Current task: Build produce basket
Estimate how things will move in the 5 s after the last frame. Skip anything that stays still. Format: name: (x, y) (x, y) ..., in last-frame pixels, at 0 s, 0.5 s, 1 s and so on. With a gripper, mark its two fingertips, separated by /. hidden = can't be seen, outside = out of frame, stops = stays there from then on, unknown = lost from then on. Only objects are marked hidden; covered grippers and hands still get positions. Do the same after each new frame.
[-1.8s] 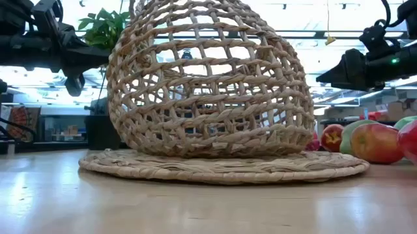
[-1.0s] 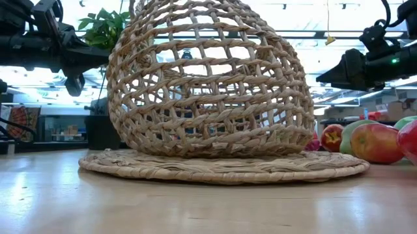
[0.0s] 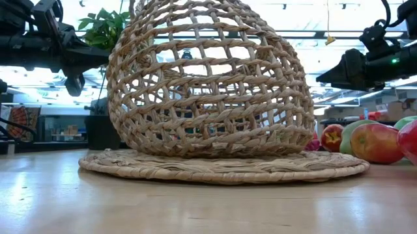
black plant pot: hidden hidden hidden hidden hidden hidden hidden hidden hidden (403, 21) (366, 12)
robot's left gripper: (112, 60)/(111, 58) (112, 41)/(112, 38) (112, 33)/(111, 32) outside (210, 12)/(211, 11) (244, 47)/(244, 46) (259, 67)/(260, 65) (254, 101)/(259, 96) (253, 108)/(266, 100) (257, 113)/(271, 107) (250, 120)/(265, 114)

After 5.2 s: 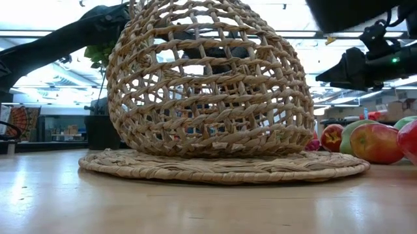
black plant pot: (352, 9) (336, 10) (317, 43) (355, 77) (410, 31) hidden hidden hidden (412, 57) hidden hidden
robot's left gripper: (247, 117)/(263, 114) (243, 119)/(260, 118) (237, 127)/(255, 125) (245, 127)/(261, 125) (253, 122)/(269, 121) (256, 124)/(272, 122) (267, 108)/(280, 107) (268, 109)/(281, 108) (265, 127)/(280, 126) (259, 129)/(273, 128) (251, 129)/(263, 127)

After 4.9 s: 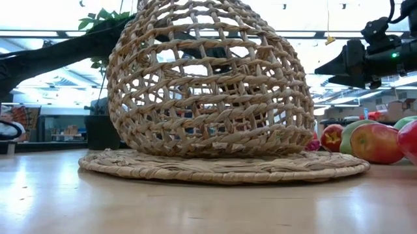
woven wicker basket: (209, 77) (209, 77) (200, 77) stops
robot's left gripper: (252, 134)/(264, 132) (245, 126)/(254, 125) (231, 133)/(237, 132) (228, 131)/(234, 130) (227, 131)/(229, 131) (212, 134)/(213, 134) (204, 129)/(204, 129) (230, 114)/(230, 114) (221, 126)/(221, 126) (214, 125)/(215, 125) (200, 125)/(200, 125)

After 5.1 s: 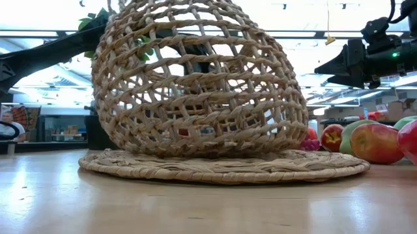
robot's left gripper: (191, 126)/(191, 126) (200, 123)/(200, 123) (181, 133)/(181, 133) (185, 125)/(185, 125) (188, 107)/(188, 107) (210, 71)/(210, 71) (203, 38)/(203, 38) (188, 50)/(188, 50) (179, 70)/(177, 69) (171, 86)/(162, 85) (162, 104)/(152, 100)

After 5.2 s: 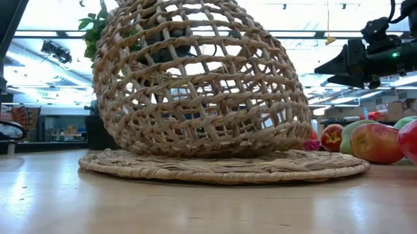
woven wicker basket: (199, 77) (201, 77) (202, 77) (203, 77) (209, 77) (218, 76) (214, 77) stops
robot's left gripper: (162, 105)/(150, 101) (164, 97)/(156, 96) (164, 111)/(148, 107) (168, 122)/(153, 118) (168, 126)/(163, 120) (177, 131)/(173, 127) (174, 134)/(170, 132) (171, 123)/(168, 121) (166, 110)/(162, 112) (185, 71)/(190, 68) (204, 14)/outside

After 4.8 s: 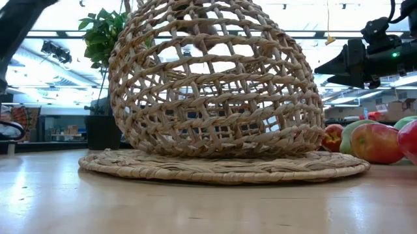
robot's left gripper: (201, 33)/(209, 18) outside outside outside outside outside outside outside outside outside (190, 37)/(203, 14)

